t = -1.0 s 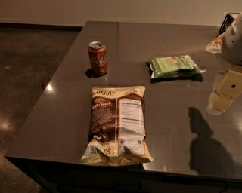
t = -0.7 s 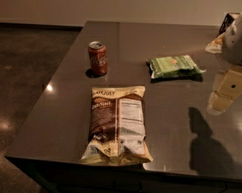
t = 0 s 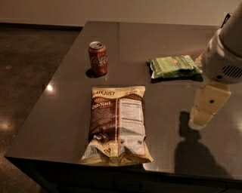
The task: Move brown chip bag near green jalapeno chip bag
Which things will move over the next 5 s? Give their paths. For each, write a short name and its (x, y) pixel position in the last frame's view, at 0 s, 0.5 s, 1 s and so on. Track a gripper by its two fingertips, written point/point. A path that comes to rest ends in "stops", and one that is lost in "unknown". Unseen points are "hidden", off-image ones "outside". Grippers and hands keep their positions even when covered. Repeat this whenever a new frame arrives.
brown chip bag: (117, 126) (117, 126) (117, 126) (117, 126) (117, 126) (122, 121) (135, 109) (148, 96) (166, 84) (172, 86) (179, 88)
robot gripper: (195, 127)/(196, 62) (171, 145)/(181, 81) (149, 158)/(166, 96) (132, 170)/(151, 109) (124, 167)/(142, 121) (127, 153)/(140, 124) (143, 129)/(151, 111) (160, 106)/(163, 97) (178, 90)/(179, 85) (188, 91)/(188, 86) (198, 92)/(198, 87)

